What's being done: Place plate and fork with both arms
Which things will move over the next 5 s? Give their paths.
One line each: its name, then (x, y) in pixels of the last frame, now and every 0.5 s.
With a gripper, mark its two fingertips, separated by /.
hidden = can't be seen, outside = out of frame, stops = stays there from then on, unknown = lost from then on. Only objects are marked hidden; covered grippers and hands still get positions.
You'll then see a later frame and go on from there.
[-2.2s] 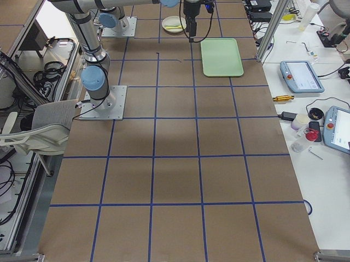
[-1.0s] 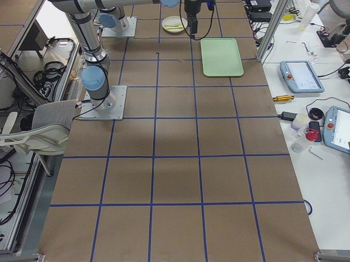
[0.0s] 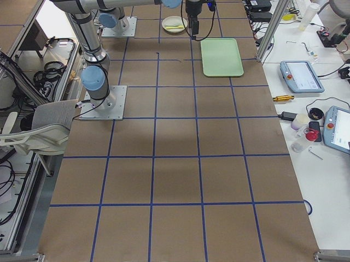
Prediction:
white round plate: (174, 24) (174, 24) (174, 24) (174, 24) (174, 24) (174, 24) (176, 24) (182, 23) (191, 25) (204, 38) (218, 51)
yellow plastic fork: (174, 27) (174, 27) (174, 27) (174, 27) (174, 27) (174, 27) (175, 27) (182, 26) (190, 29) (204, 42) (217, 55)
pale green spoon: (172, 25) (172, 25) (172, 25) (172, 25) (172, 25) (172, 25) (174, 24) (180, 24) (188, 26) (202, 39) (215, 52)
robot's left gripper: outside outside outside/(183, 5) (175, 6)/(176, 12) (170, 13)/(172, 19) (170, 18)/(171, 21) (171, 19)/(171, 20) (179, 16)/(179, 16) (198, 18)/(198, 19) (214, 32)/(214, 32) (217, 44)/(217, 44)

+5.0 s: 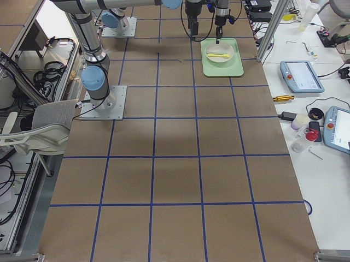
robot's left gripper: (217, 44)/(217, 44) (215, 36)/(216, 39) (201, 12)/(203, 19) outside/(187, 2) outside/(180, 0) stops
robot's right gripper: (190, 29)/(193, 40) (190, 29)/(193, 40) (190, 29)/(193, 40) (190, 30)/(193, 40) (193, 31)/(197, 41) (214, 38)/(217, 47) (220, 48)/(223, 55) (220, 53)/(220, 60) (217, 55)/(218, 60) stops

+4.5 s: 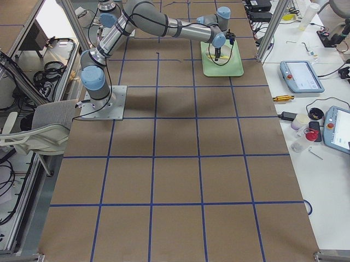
yellow plastic fork: (219, 57) (219, 57) (219, 57) (219, 57) (219, 57) (219, 57) (219, 56) (220, 57) (221, 64) (221, 68) (220, 70)
robot's right gripper: (216, 56)/(216, 61) (216, 57)/(217, 61) (218, 55)/(218, 60) (218, 55)/(219, 59) (218, 56)/(218, 59) (217, 56)/(218, 60) (218, 57)/(218, 58) (220, 56)/(220, 57) (220, 66)/(221, 67) (219, 69)/(219, 71) (216, 57)/(218, 65)

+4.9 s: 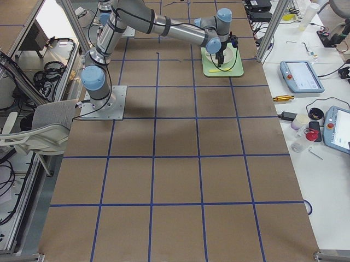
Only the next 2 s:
robot's right gripper: (217, 61)/(219, 68) (203, 41)/(206, 49) (187, 30)/(189, 39) (187, 27)/(189, 37) (188, 27)/(190, 37)

